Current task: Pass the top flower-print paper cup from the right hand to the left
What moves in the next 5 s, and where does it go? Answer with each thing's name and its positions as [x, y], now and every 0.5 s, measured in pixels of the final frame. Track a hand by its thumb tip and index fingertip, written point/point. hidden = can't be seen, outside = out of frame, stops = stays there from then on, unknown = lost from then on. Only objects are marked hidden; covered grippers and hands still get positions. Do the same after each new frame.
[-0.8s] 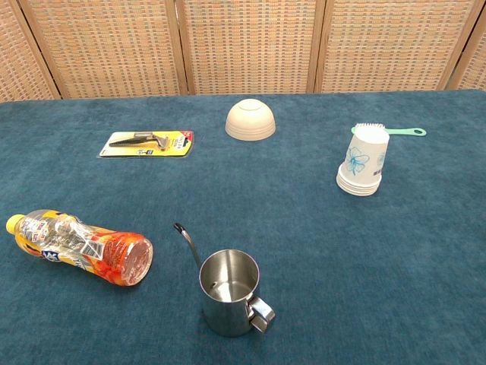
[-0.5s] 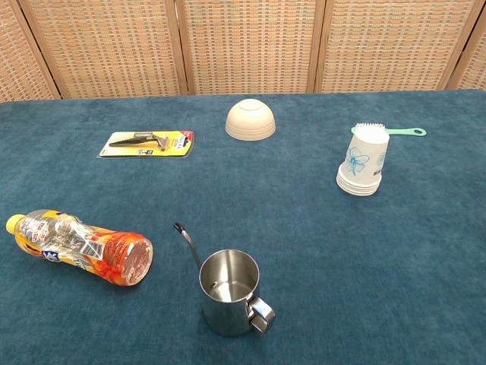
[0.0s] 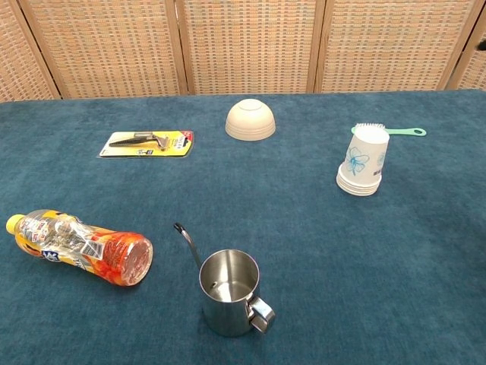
flower-print paper cup: [364, 156] [364, 156] [367, 158] [358, 148] [335, 101] [314, 78] [296, 64] [287, 66] [289, 67] [302, 67] [336, 68]
stack of flower-print paper cups: [361, 165] [361, 165] [364, 167] [353, 156] [326, 109] [304, 84] [285, 70] [276, 70] [278, 69] [262, 69] [185, 64]
left robot hand: outside outside outside outside outside outside [212, 76]/[226, 18] [237, 67]/[248, 28] [242, 59]/[249, 37] [227, 57]/[233, 38] [150, 50]/[157, 32]
right robot hand: outside [378, 170]/[343, 117] [375, 169]/[352, 132] [364, 156]/[352, 128] [343, 101]/[338, 75] [323, 70]/[328, 49] [304, 52]/[318, 34] [295, 53]/[311, 35] [298, 55]/[314, 39] [309, 56]/[324, 39] [341, 59]/[356, 41]

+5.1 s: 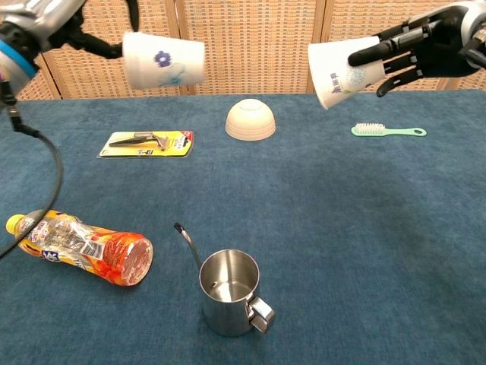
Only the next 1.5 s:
flower-print paper cup: [345, 69] [371, 126] [349, 148] [336, 149]
stack of flower-print paper cups: [163, 62] [113, 125] [103, 160] [85, 175]
left robot hand: [128, 48]/[135, 30] [88, 104]/[97, 96] [69, 118]/[102, 50] [5, 96]/[20, 2]
right robot hand: [349, 60]/[364, 42] [375, 126]/[374, 100] [409, 124]/[391, 65] [465, 35]/[475, 0]

